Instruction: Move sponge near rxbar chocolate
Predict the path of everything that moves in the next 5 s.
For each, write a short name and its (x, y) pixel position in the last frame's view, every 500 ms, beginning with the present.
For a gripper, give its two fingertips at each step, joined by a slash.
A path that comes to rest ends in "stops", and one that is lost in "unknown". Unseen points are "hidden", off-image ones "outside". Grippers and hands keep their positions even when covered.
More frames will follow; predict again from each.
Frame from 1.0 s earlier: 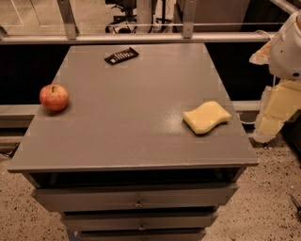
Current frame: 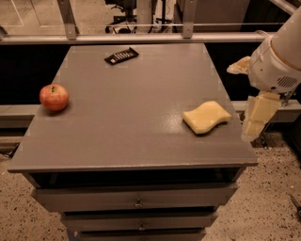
yellow sponge: (207, 117) (207, 117) (207, 117) (206, 116) (205, 109) (204, 103) (205, 103) (201, 97) (193, 81) (180, 66) (163, 57)
robot gripper: (228, 71)/(246, 139) (214, 75)/(237, 137) (202, 85)/(224, 134) (195, 96)/(213, 132) (197, 96)/(209, 122) (198, 94)/(206, 113) (199, 95)/(207, 113) (195, 89)/(202, 107) (189, 74)/(193, 91) (176, 59)/(180, 74) (160, 52)/(161, 66)

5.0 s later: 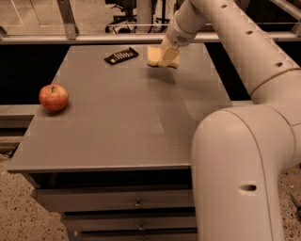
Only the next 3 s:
yellow sponge: (163, 57) (154, 57) stops
robot gripper: (160, 52)/(161, 66) (151, 53)/(152, 66) (149, 52)/(149, 67) (150, 50)/(149, 70) (151, 48)/(150, 72) (170, 34)/(165, 68) (189, 20)/(179, 63)

